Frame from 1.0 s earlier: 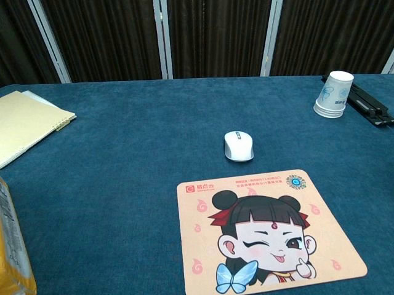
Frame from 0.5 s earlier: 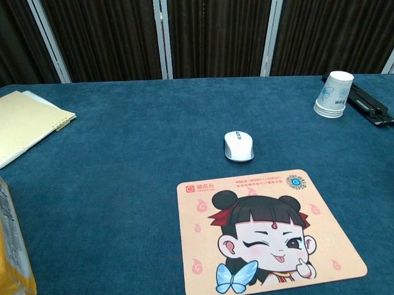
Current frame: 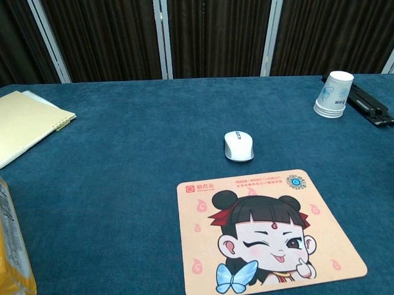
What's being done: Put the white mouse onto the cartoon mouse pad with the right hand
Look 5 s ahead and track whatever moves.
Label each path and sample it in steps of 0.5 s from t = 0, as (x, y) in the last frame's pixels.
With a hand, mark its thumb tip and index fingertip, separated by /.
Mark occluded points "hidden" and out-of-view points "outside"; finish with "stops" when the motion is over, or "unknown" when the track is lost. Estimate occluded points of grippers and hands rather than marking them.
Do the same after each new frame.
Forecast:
white computer mouse: (239, 146) (239, 146) (239, 146) (239, 146) (239, 146) (239, 146) (239, 146) (233, 143) stops
five-fingered robot hand: outside outside (379, 147)/(339, 86) (304, 153)/(270, 101) (278, 150)/(251, 102) (267, 152)/(244, 106) (252, 156)/(231, 111) (231, 151)/(213, 104) (228, 149)/(209, 103) (239, 156)/(214, 116) (243, 160)/(223, 129)

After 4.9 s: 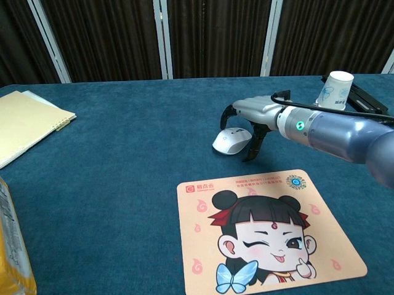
white computer mouse: (232, 141) (232, 142) (226, 139) (215, 133) (225, 157) (236, 194) (243, 212) (247, 218) (251, 222) (253, 221) (253, 219)
five-fingered robot hand: (244, 160)/(223, 128) (240, 156)/(223, 130) (233, 151)/(217, 127) (224, 146)/(205, 121) (240, 174)/(210, 141) (253, 214)/(219, 174) (260, 230)/(227, 193) (266, 235)/(230, 202) (270, 238)/(233, 206) (279, 234)/(230, 187) (307, 207)/(251, 148)

